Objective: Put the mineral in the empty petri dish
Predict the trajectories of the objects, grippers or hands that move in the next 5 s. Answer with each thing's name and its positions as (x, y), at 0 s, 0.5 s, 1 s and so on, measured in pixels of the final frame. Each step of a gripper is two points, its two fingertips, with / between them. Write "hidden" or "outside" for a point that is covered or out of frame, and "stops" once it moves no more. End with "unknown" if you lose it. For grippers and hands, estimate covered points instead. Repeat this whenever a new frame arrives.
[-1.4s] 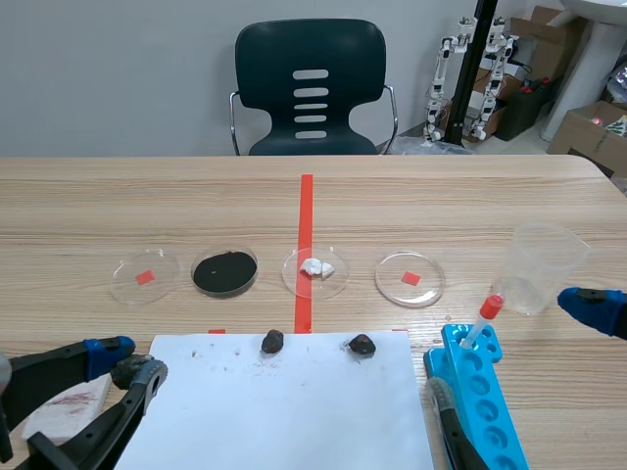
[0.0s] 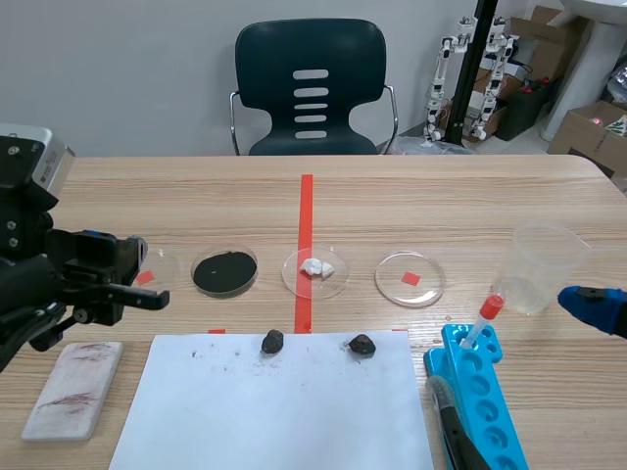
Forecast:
robot's left gripper: (115, 248)/(131, 250) (119, 226)/(132, 225) (127, 240)/(139, 238) (132, 254)/(143, 253) (140, 254)/(151, 253) (136, 262)/(148, 261) (109, 262)/(164, 258) (101, 248)/(172, 245) stops

